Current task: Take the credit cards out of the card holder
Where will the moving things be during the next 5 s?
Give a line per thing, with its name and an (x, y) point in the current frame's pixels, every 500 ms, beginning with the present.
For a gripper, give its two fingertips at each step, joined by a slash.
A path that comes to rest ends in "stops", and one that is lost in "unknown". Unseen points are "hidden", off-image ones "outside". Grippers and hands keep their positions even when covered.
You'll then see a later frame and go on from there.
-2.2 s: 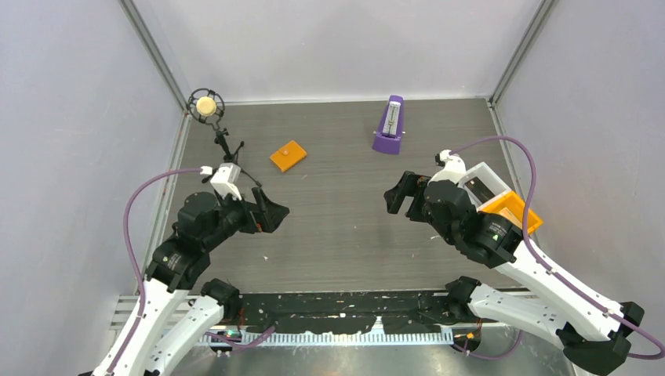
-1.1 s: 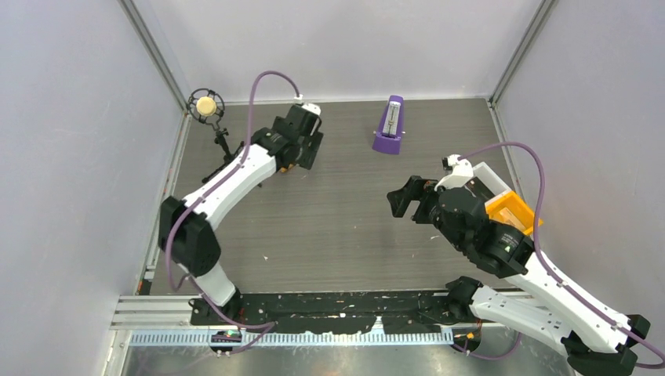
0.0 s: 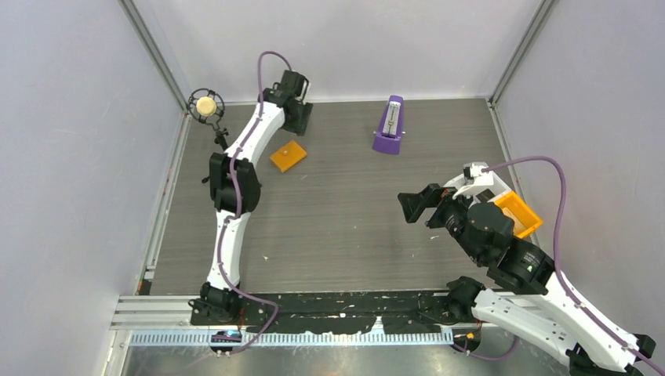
orange card holder: (288, 156) (288, 156) (288, 156) (288, 156) (288, 156) (289, 157) (290, 162) (306, 191) (329, 227) (340, 245) (341, 245)
robot's left gripper: (281, 128)/(299, 133) (284, 146)/(303, 147) (292, 160)/(309, 160) (303, 181)/(320, 182) (283, 131)/(299, 128) (280, 145)/(296, 139) (286, 154)/(300, 149) (298, 180)/(313, 177) (326, 216)/(342, 216) (337, 226)/(354, 227) (295, 200)/(325, 202)
robot's right gripper: (399, 194)/(428, 193) (399, 190)/(427, 189) (408, 193)/(434, 192) (415, 195)/(440, 195) (413, 195)/(439, 195) (410, 194)/(437, 193) (414, 195)/(440, 194) (420, 197)/(444, 198) (412, 202)/(437, 203) (405, 206)/(429, 208) (377, 218)/(395, 216)

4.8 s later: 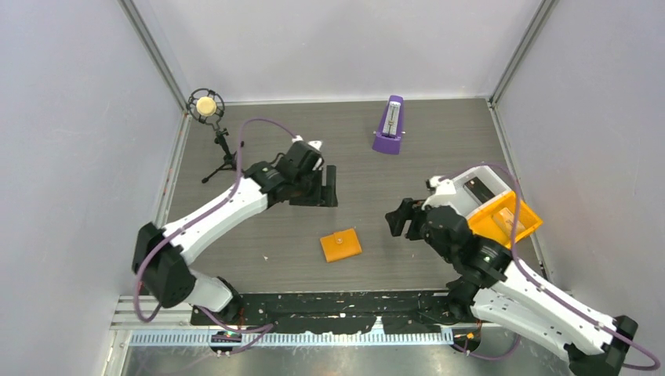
robot's left gripper: (313, 203)/(337, 203) (266, 216)/(299, 220) (252, 226)/(283, 230) (261, 234)/(291, 235) (265, 237)/(294, 237) (269, 242)/(297, 241) (274, 245)/(301, 244) (258, 235)/(285, 232) (248, 237)/(275, 232) (254, 240)/(281, 236) (269, 244)/(294, 241)
robot's right gripper: (387, 215)/(408, 214) (354, 228)/(370, 223) (330, 232)/(342, 227) (333, 241)/(343, 237) (339, 238)/(340, 237) (336, 231)/(341, 232) (327, 222)/(339, 220) (334, 238)/(338, 220) (331, 235)/(332, 225) (335, 225)/(335, 225) (344, 217)/(345, 217)

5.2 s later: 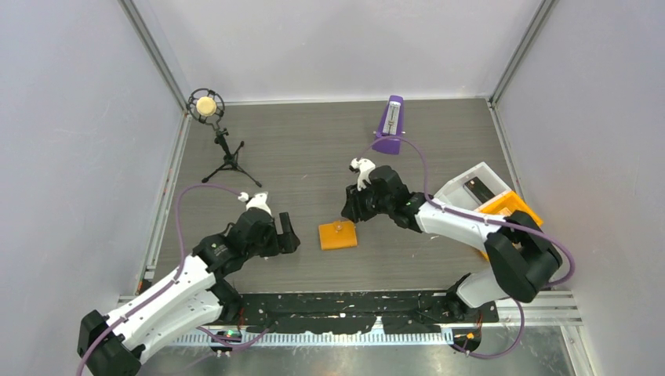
robot's left gripper: (273, 243)/(298, 240) (265, 237)/(289, 233) (259, 239)/(283, 234) (259, 241)/(283, 235) (262, 243)/(287, 238) (272, 243)/(294, 239) (293, 240)/(316, 237) (320, 226)/(346, 230) (320, 232)/(345, 237) (328, 244)/(347, 247) (329, 245)/(348, 246)
robot's right gripper: (342, 214)/(349, 210) (347, 230)/(349, 217) (340, 232)/(338, 218) (334, 225)/(334, 224) (330, 220)/(330, 220) (360, 210)/(360, 210) (364, 230)/(364, 230) (360, 230)/(361, 230) (363, 232)/(368, 233) (363, 220)/(369, 221) (353, 222)/(369, 224)

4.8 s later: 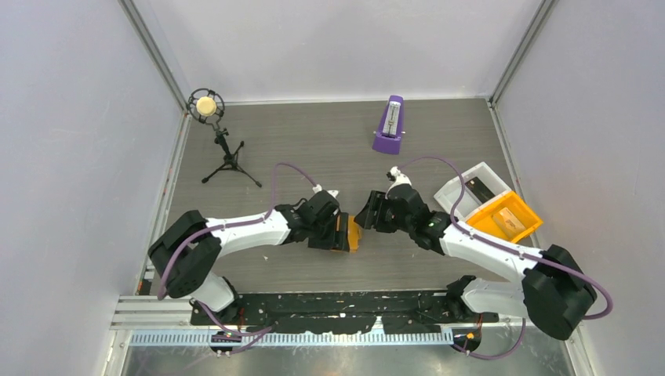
orange card holder: (345, 233) (345, 233) (340, 232) (338, 233) (338, 235) (331, 239) (335, 240) stops
robot's left gripper: (330, 247)/(348, 248) (327, 243)/(346, 244) (322, 233)/(344, 232) (315, 228)/(337, 226) (317, 231)/(333, 231) (308, 243)/(312, 243) (315, 246)/(316, 246) stops
robot's right gripper: (356, 219)/(369, 221) (356, 227)/(364, 227) (353, 220)/(354, 220) (348, 218)/(348, 218) (348, 219)/(348, 219) (357, 227)/(362, 227) (348, 215)/(363, 215) (342, 232)/(357, 233) (334, 233)/(348, 235) (337, 230)/(353, 231) (338, 236)/(353, 238)

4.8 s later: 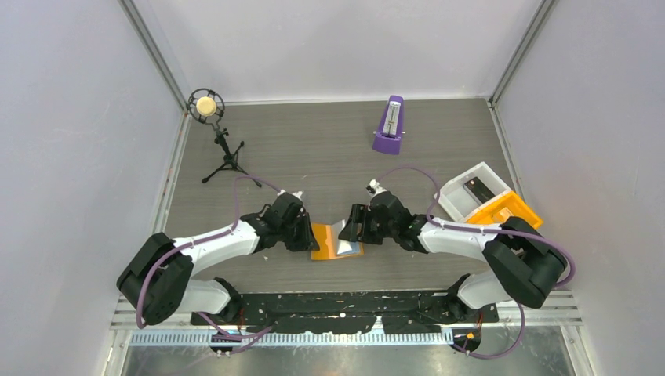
orange card holder: (338, 241) (336, 241) (335, 241) (326, 244) (322, 247) (320, 248) (321, 249) (328, 248) stops
robot's left gripper: (316, 247)/(318, 247) (316, 247)/(318, 247) (310, 247)/(316, 246) (302, 241)/(311, 238) (298, 241)/(307, 238) (283, 241)/(300, 233) (287, 247)/(298, 241) (300, 244)/(302, 244) (294, 235)/(305, 231) (301, 239)/(303, 238) (301, 245)/(302, 245)
robot's right gripper: (339, 237)/(355, 238) (336, 235)/(350, 237) (331, 237)/(339, 238) (328, 237)/(330, 238) (322, 239)/(326, 239) (305, 246)/(311, 246) (306, 248)/(312, 247) (319, 236)/(326, 235) (322, 236)/(327, 236) (323, 240)/(328, 240) (322, 242)/(328, 242)

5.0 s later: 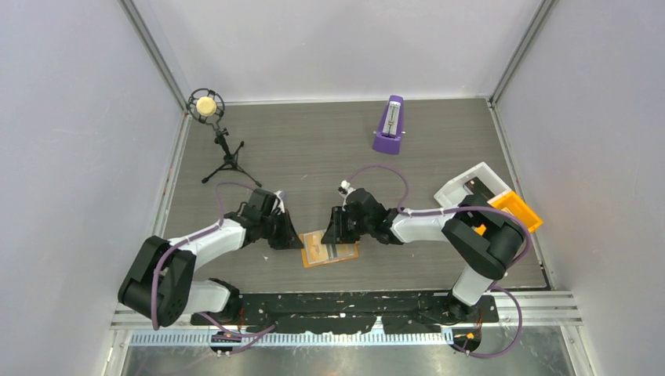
gold credit card: (317, 247) (318, 247) (317, 247) (316, 247) (318, 245) (322, 243) (327, 241) (328, 241) (332, 241) (339, 237) (344, 234)
robot's left gripper: (301, 245)/(302, 245) (300, 245)/(300, 245) (300, 245)/(300, 245) (300, 245)/(300, 245) (300, 245)/(301, 245) (300, 245)/(301, 245) (301, 244)/(302, 243) (316, 242)/(317, 241) (316, 241)/(317, 241) (316, 241)/(317, 241) (310, 239)/(318, 238)
robot's right gripper: (322, 242)/(328, 242) (320, 243)/(327, 243) (319, 242)/(325, 242) (322, 239)/(322, 239) (325, 239)/(325, 239) (333, 235)/(333, 236) (334, 233)/(334, 233) (333, 234)/(333, 235) (337, 234)/(338, 234) (343, 232)/(343, 232) (355, 227)/(355, 227)

